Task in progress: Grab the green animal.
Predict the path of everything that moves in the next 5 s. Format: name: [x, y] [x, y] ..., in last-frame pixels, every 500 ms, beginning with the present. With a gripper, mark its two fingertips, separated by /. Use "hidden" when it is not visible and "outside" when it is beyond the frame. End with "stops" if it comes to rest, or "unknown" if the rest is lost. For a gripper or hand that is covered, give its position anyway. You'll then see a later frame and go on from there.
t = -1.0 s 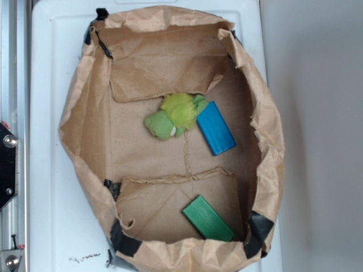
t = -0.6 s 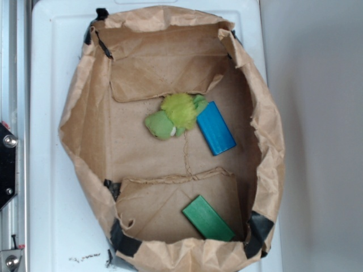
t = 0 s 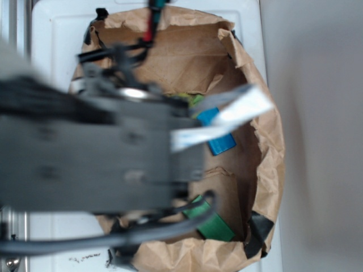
robot's right gripper: [115, 111]/[137, 180] [167, 79]/[188, 136] [169, 53]/[183, 108] [168, 66]/[181, 121] [157, 90]/[174, 139] [157, 91]/[175, 140] [157, 92]/[176, 140] [178, 93]/[196, 139] [182, 89]/[201, 134] [183, 89]/[200, 134] [180, 97]/[192, 131]

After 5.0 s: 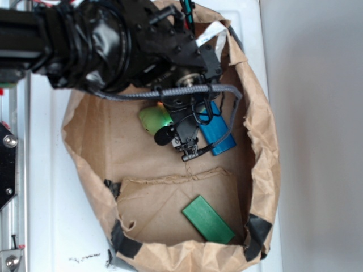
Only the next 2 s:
green plush animal: [171, 112] [155, 120] [155, 118] [152, 96] [146, 100]
robot's right gripper: [180, 97]/[192, 131] [165, 104]/[175, 138] [169, 100]/[180, 138] [163, 84]/[176, 127] [162, 90]/[174, 137]

